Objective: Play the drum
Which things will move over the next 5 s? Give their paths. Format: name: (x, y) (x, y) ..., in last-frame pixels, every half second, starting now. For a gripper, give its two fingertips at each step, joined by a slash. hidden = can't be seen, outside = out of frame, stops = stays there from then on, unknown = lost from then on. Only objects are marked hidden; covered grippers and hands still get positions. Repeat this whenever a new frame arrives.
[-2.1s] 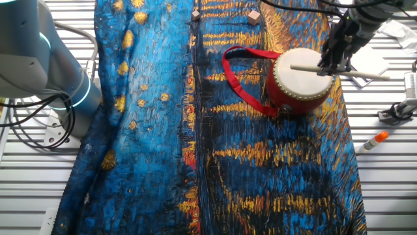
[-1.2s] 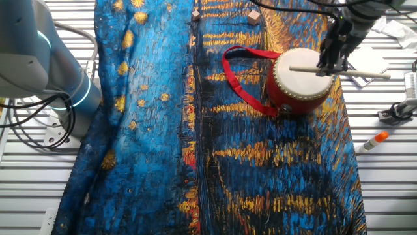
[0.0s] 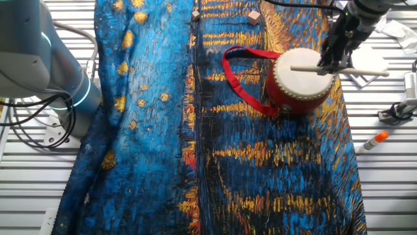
wooden drumstick: (339, 70) (338, 64) (333, 72) (328, 80) stops
gripper: (319, 69)/(319, 73) (318, 63)/(318, 67) (311, 75)/(310, 78) (310, 79)/(309, 82) (308, 78)/(308, 82) (308, 78)/(307, 83) (310, 71)/(308, 88) (310, 69)/(308, 92) (309, 79)/(307, 91) (312, 82)/(311, 94) (313, 83)/(312, 95)

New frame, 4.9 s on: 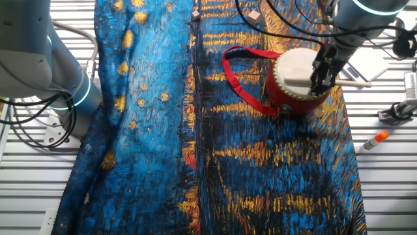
gripper: (312, 83)/(311, 94) (312, 81)/(310, 93) (311, 81)/(310, 93) (312, 82)/(311, 94) (315, 84)/(313, 95) (314, 88)/(313, 91) (308, 83)/(307, 87) stops

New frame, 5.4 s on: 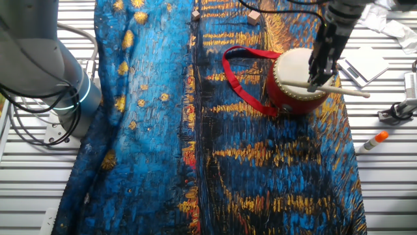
wooden drumstick: (324, 88) (327, 89) (330, 91) (333, 92) (339, 93) (346, 93) (350, 94) (347, 92) (345, 90) (340, 86) (335, 82)
gripper: (310, 88)/(311, 91) (311, 87)/(311, 91) (312, 87)/(312, 91) (318, 92)/(318, 96) (327, 90)/(326, 93) (331, 91)/(331, 94) (333, 93)/(333, 97) (333, 93)/(333, 96) (329, 89)/(329, 92) (325, 85)/(325, 88) (321, 79)/(320, 83)

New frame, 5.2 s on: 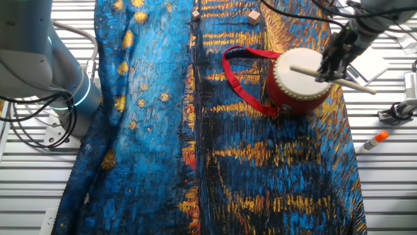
wooden drumstick: (333, 80) (327, 84) (323, 88) (322, 85) (327, 78) (329, 75) (329, 74) (330, 72) (323, 81) (322, 82) (321, 84)
gripper: (318, 78)/(318, 81) (314, 79)/(313, 83) (306, 87)/(306, 91) (306, 85)/(306, 89) (311, 77)/(311, 81) (313, 73)/(313, 77) (314, 73)/(313, 76) (315, 71)/(314, 74) (308, 79)/(308, 83) (308, 82)/(307, 86) (313, 77)/(313, 81)

